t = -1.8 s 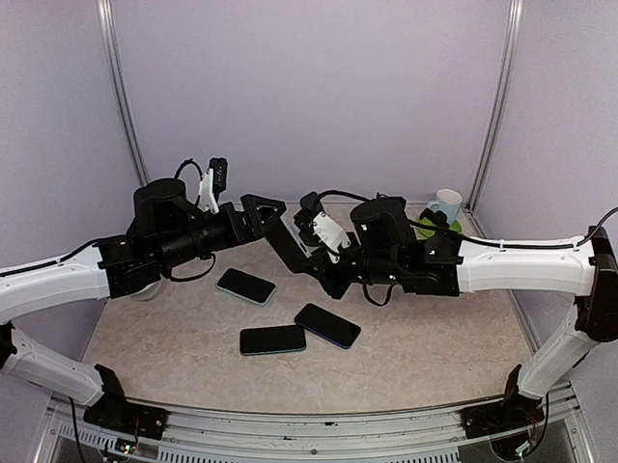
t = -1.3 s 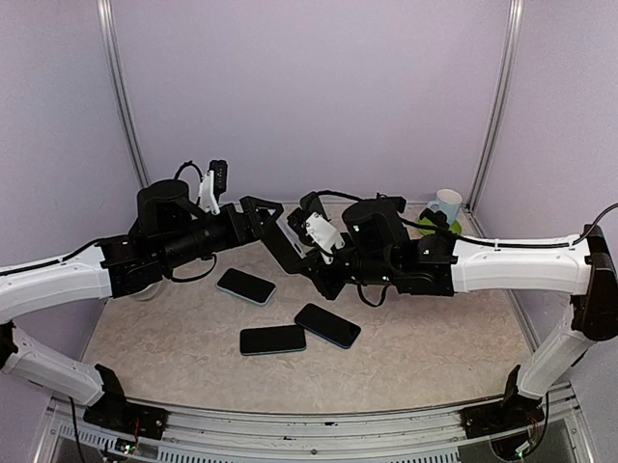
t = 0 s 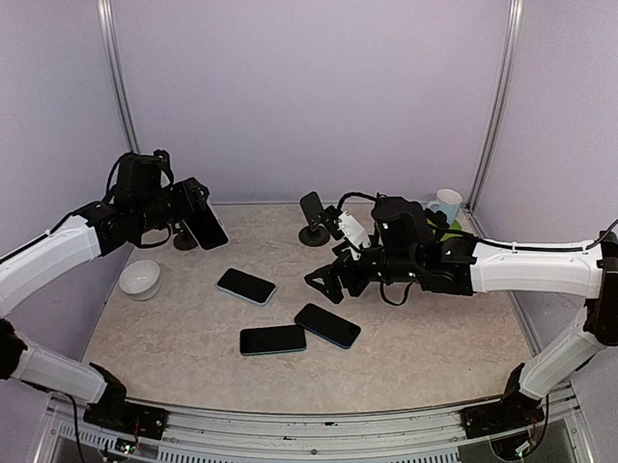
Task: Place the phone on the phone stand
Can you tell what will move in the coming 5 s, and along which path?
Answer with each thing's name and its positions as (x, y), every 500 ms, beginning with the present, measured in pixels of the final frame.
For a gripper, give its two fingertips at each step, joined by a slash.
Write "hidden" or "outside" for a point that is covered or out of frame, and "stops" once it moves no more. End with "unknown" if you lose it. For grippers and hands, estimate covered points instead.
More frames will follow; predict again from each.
black phone with silver edge: (203, 223) (185, 217) (177, 211) (167, 204) (172, 204) (176, 204) stops
robot's left gripper: (179, 203)/(205, 192) (161, 198)/(188, 188) (158, 194)/(184, 186) (150, 189)/(175, 182) (161, 188)/(185, 183) stops
robot's right gripper: (307, 279)/(335, 252) (317, 281)/(345, 256) (317, 281)/(345, 257) (317, 281)/(345, 258) (316, 286)/(344, 263) stops

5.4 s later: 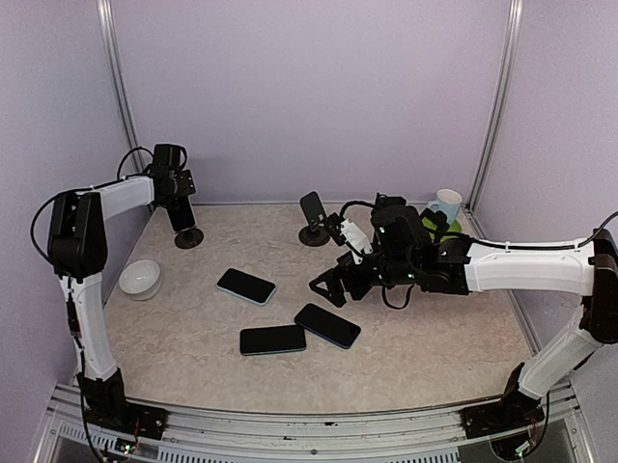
robot's left gripper: (160, 193)/(186, 185) (160, 196)/(188, 188) (161, 195)/(191, 187) (160, 183)/(191, 173) (169, 169)/(204, 158) (168, 194)/(206, 181) (180, 226)/(219, 216) (193, 231)/(231, 222) (199, 236)/(237, 228) (202, 238)/(240, 231) (203, 239)/(240, 231)
robot's right gripper: (312, 285)/(340, 262) (312, 285)/(340, 262) (312, 285)/(340, 262) (312, 285)/(340, 262) (312, 285)/(340, 263) (316, 282)/(345, 260) (320, 281)/(348, 259) (329, 282)/(357, 259) (330, 279)/(358, 258) (330, 279)/(357, 259) (326, 283)/(352, 263)

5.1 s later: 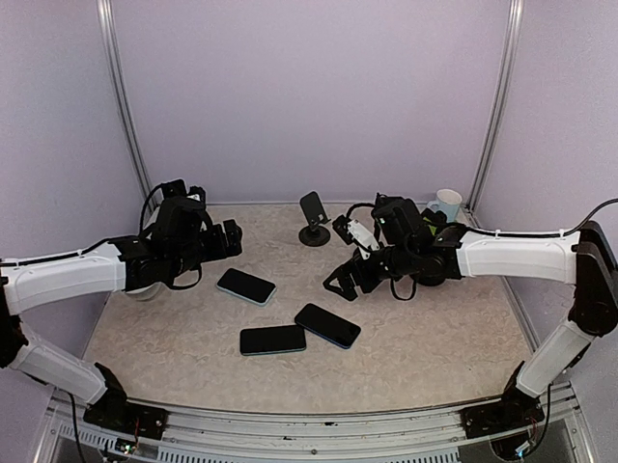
dark phone stand with tilted plate: (314, 219) (314, 219) (314, 219) (314, 219) (314, 219) (314, 219) (314, 219) (313, 219) (304, 222) (285, 222) (269, 221)
robot's left gripper: (203, 239)/(240, 231) (198, 240)/(234, 229) (205, 245)/(241, 235) (245, 213)/(278, 207) (277, 196)/(302, 192) (290, 213)/(309, 210) (301, 207)/(312, 204) (307, 205)/(307, 205) (295, 207)/(295, 207) (271, 207)/(271, 207) (258, 206)/(261, 205)
robot's right gripper: (326, 285)/(352, 265) (326, 286)/(353, 267) (318, 262)/(346, 243) (329, 277)/(358, 257) (340, 275)/(370, 256) (341, 275)/(370, 256) (340, 275)/(370, 257) (341, 278)/(371, 260) (342, 280)/(371, 262) stops

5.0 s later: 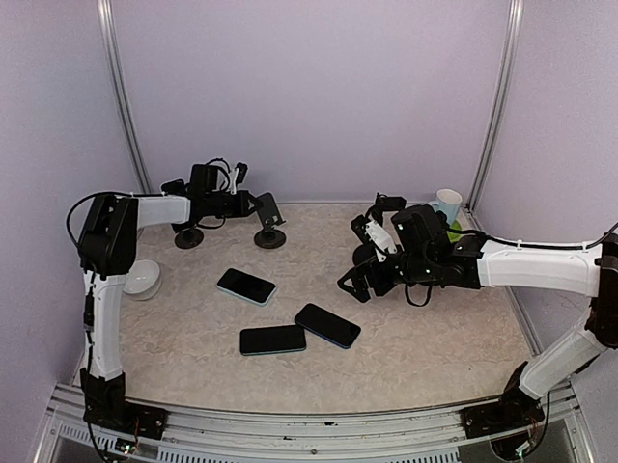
robot's left gripper: (259, 206)/(261, 205) (250, 209)/(261, 207) (240, 199)/(263, 196) (237, 214)/(265, 209) (246, 226)/(277, 224) (241, 236)/(273, 235) (237, 234)/(267, 232) (229, 230)/(259, 228) (225, 228)/(255, 225) (236, 207)/(268, 204) (239, 212)/(271, 209)

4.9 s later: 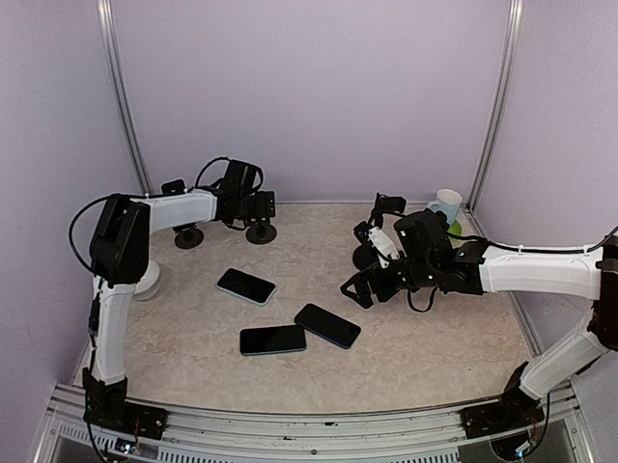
dark phone stand with tilted plate: (260, 218) (260, 218) (259, 217) (248, 215) (238, 213) stops
robot's left gripper: (240, 208)/(272, 206) (242, 216)/(270, 214) (246, 214)/(267, 212) (231, 211)/(252, 209) (224, 211)/(251, 206) (219, 204)/(250, 198) (202, 202)/(237, 191) (173, 253)/(209, 239) (163, 268)/(199, 253) (166, 271)/(201, 256) (172, 272)/(208, 259)
robot's right gripper: (343, 289)/(372, 270) (342, 290)/(371, 272) (341, 291)/(369, 272) (340, 292)/(368, 273) (340, 291)/(368, 274) (331, 292)/(357, 270) (292, 280)/(315, 254) (263, 286)/(283, 261) (254, 290)/(273, 265) (253, 302)/(271, 278) (250, 304)/(269, 282)

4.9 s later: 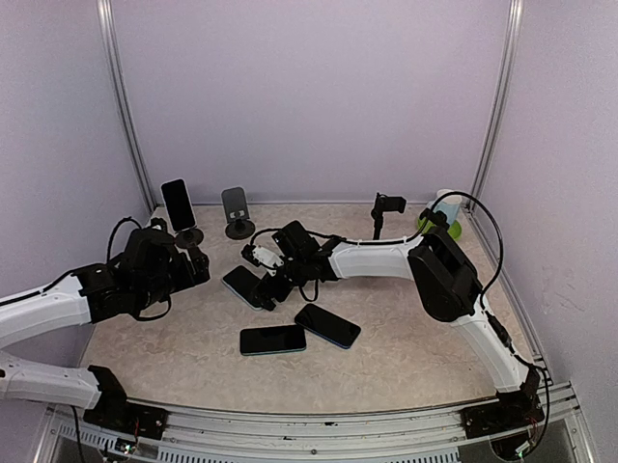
black phone with light blue edge: (248, 287) (249, 287) (252, 287) (254, 286) (257, 285) (260, 283) (271, 269) (270, 260) (270, 255) (267, 254) hidden
robot's left gripper: (171, 272)/(207, 259) (177, 275)/(213, 263) (176, 274)/(213, 262) (177, 275)/(213, 262) (177, 274)/(213, 260) (190, 265)/(223, 247) (206, 272)/(236, 251) (229, 259)/(251, 234) (240, 256)/(258, 228) (245, 256)/(261, 228) (248, 254)/(262, 226)
robot's right gripper: (251, 304)/(269, 281) (247, 304)/(269, 285) (246, 307)/(271, 286) (249, 308)/(271, 288) (251, 307)/(271, 288) (265, 305)/(282, 280) (275, 292)/(290, 265) (274, 286)/(289, 258) (275, 282)/(291, 255) (270, 282)/(286, 255) (269, 273)/(283, 253)

